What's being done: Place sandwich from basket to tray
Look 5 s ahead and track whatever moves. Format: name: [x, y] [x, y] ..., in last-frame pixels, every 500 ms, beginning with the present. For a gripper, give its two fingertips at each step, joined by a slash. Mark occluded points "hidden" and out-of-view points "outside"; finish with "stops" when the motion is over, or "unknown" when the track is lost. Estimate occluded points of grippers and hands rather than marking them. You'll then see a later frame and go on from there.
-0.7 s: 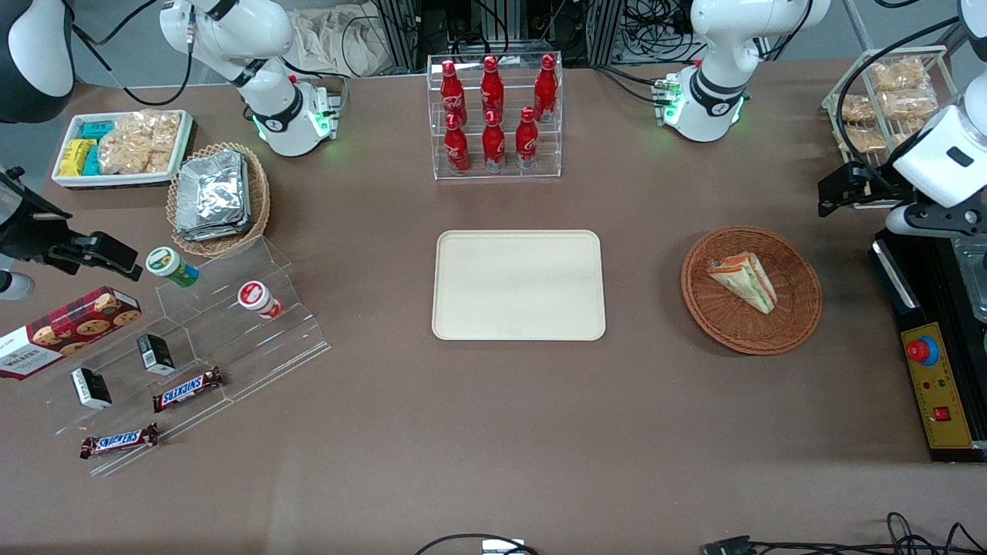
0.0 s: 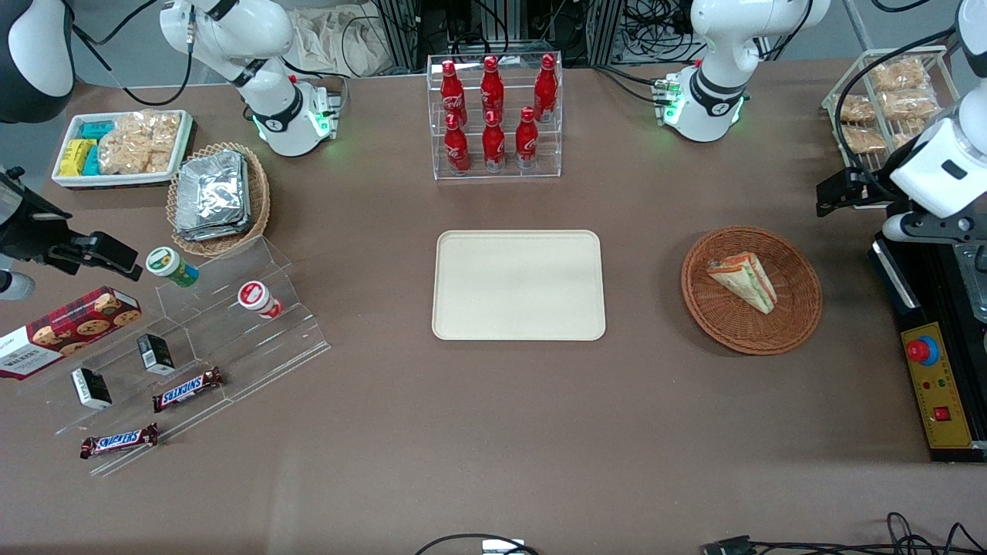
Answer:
wrapped triangular sandwich: [745, 281] [745, 281] [745, 281] [745, 281] [745, 281] [745, 281] [745, 282] [747, 285] [758, 283] [753, 279] [725, 276]
gripper: [821, 211]/[886, 213] [802, 242]/[856, 233] [767, 255]/[810, 237] [744, 264]/[781, 244] [738, 272]/[772, 252] [730, 282]/[762, 262] [729, 283]/[753, 267] [737, 278]/[746, 273] [752, 270]/[760, 268] [767, 259]/[776, 260] [724, 254]/[733, 257]

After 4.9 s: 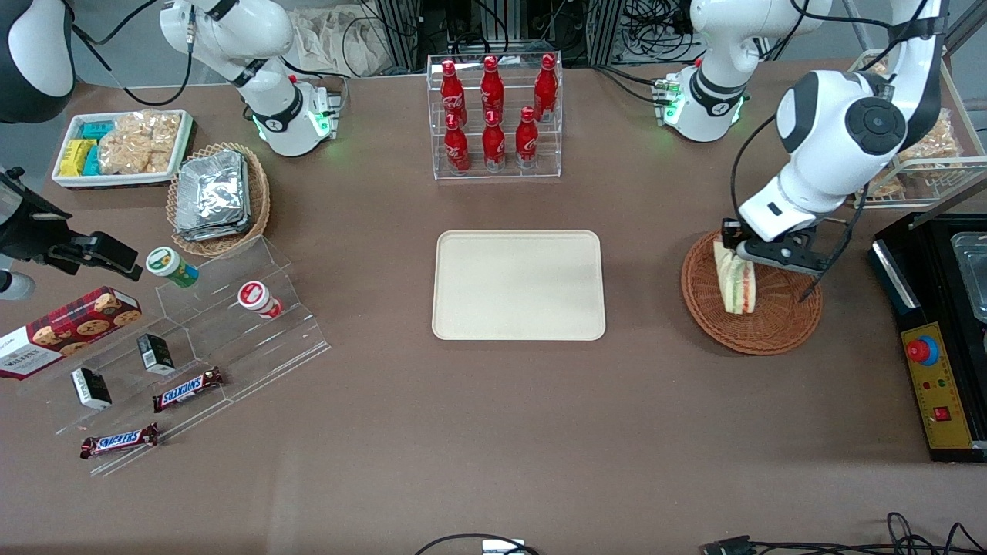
wrapped triangular sandwich: [736, 276] [671, 278] [607, 280] [577, 281] [567, 282] stops
gripper: [733, 256]/[742, 258] [668, 245]/[677, 247] [598, 244]/[606, 246] [568, 265]/[574, 267] [563, 266]/[569, 268] [560, 264]/[570, 267] [548, 262]/[585, 272] [583, 279]/[628, 284] [649, 300]/[697, 295] [728, 294]/[781, 288] [787, 279]/[846, 279]

